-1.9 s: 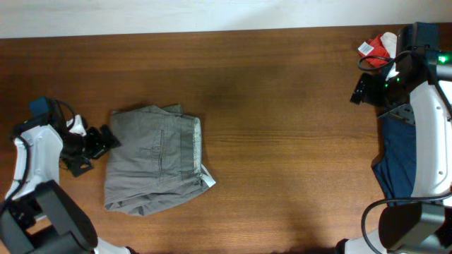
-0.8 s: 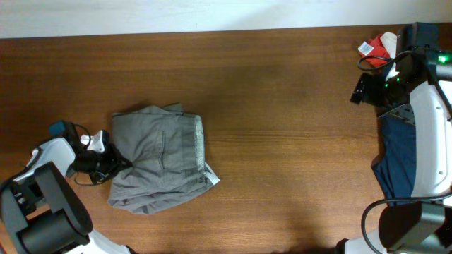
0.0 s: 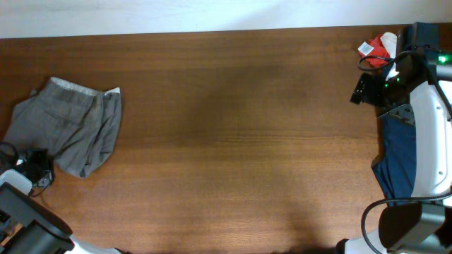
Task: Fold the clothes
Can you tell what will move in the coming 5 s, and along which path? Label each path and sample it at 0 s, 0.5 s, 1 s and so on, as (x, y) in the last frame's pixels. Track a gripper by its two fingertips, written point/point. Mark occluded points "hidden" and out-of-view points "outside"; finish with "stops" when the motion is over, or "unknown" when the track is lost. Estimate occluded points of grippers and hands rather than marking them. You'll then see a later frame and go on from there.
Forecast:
folded gray shorts: (67, 127) (78, 97) (92, 72) (99, 68) (92, 80) (90, 77) (90, 75) (93, 72) (94, 69) stops
left gripper: (42, 149)/(47, 151) (61, 120)/(66, 123) (81, 95)/(86, 97) (87, 90)/(92, 93) (75, 103)/(80, 107) (79, 96)/(84, 99) (83, 91)/(88, 94) (89, 89)/(94, 92) (93, 81)/(100, 85) (90, 78)/(100, 83) (79, 78)/(93, 85)

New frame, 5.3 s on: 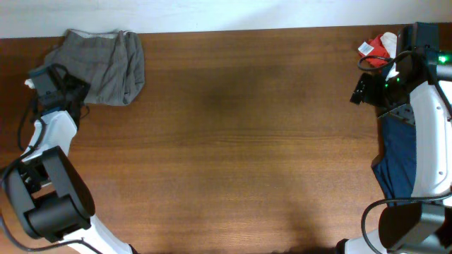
left gripper: (74, 76)/(89, 85) (87, 80)/(101, 91) (99, 83)/(114, 97) (109, 85)/(124, 101) (84, 70)/(102, 87) (82, 92)/(97, 108) (87, 73)/(102, 79) (95, 76)/(112, 76) (106, 102)/(127, 105) (90, 139)/(134, 131) (106, 161)/(152, 162)

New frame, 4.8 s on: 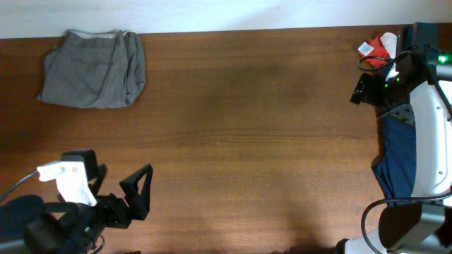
left gripper: (104, 165)/(150, 165) (110, 155)/(154, 157) (108, 152)/(150, 152) (100, 166)/(140, 156) stops
right gripper: (351, 101)/(358, 104) (351, 101)/(358, 104) (351, 101)/(358, 104) (351, 101)/(358, 104) (351, 101)/(358, 104) (351, 101)/(358, 104) (383, 138)/(393, 118) (375, 182)/(389, 150) (339, 164)/(368, 153) (319, 151)/(356, 151) (314, 153)/(352, 150)

